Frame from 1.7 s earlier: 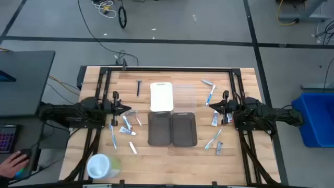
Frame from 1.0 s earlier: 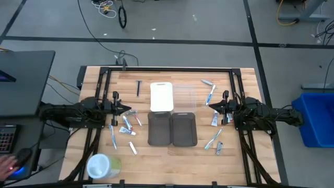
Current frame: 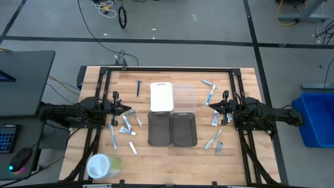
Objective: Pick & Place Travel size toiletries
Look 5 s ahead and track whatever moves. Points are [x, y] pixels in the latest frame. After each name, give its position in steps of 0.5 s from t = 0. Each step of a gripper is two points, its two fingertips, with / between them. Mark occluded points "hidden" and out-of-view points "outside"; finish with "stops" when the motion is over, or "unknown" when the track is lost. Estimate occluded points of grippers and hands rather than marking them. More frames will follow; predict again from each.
robot's left gripper: [131, 108]/[131, 108] [131, 108]/[131, 108] [131, 108]/[131, 108] [131, 108]/[131, 108] [131, 108]/[131, 108] [131, 108]/[131, 108] [131, 108]/[131, 108] [125, 102]/[125, 103] [123, 98]/[123, 99] [130, 94]/[130, 94] [139, 94]/[139, 95]

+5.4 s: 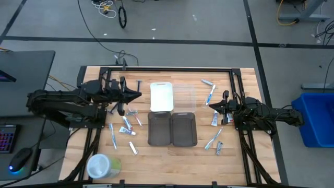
robot's left gripper: [142, 93]/[142, 94] [140, 83]/[140, 84] [140, 73]/[140, 74] [134, 66]/[135, 66] [131, 63]/[132, 63] [131, 67]/[131, 67] [132, 74]/[133, 74] [134, 79]/[134, 79] [135, 81]/[135, 81] [133, 82]/[134, 82] [134, 83]/[138, 84]

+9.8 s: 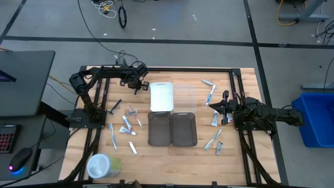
dark blue razor: [137, 87] [136, 86] [137, 82] [142, 80] [150, 81] [154, 83] [157, 79] [160, 85] [161, 91] stops
robot's left gripper: [136, 88]/[137, 88] [135, 87]/[136, 87] [137, 82]/[138, 82] [140, 79]/[141, 80] [153, 84]/[153, 85] [155, 84]/[156, 85] [157, 78]/[158, 79] [161, 85]/[162, 86] [162, 91]/[162, 92] stops

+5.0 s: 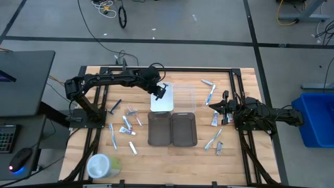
dark blue razor: [161, 91] [163, 96] [163, 99] stops
robot's left gripper: [161, 93]/[162, 93] [159, 92]/[162, 94] [159, 92]/[163, 94] [160, 92]/[162, 93] [161, 93]/[161, 93] [164, 93]/[164, 93] [160, 91]/[160, 92] [148, 93]/[148, 94] [140, 97]/[140, 97] [133, 98]/[133, 98] [124, 95]/[125, 95]

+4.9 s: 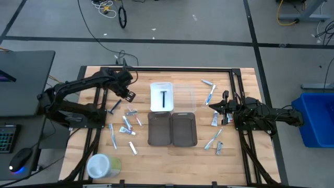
robot's left gripper: [126, 95]/[127, 95] [120, 93]/[121, 93] [116, 97]/[117, 97] [115, 97]/[116, 98] [113, 97]/[118, 101] [113, 99]/[118, 103] [113, 102]/[118, 105] [114, 103]/[118, 106] [115, 104]/[117, 105] stops

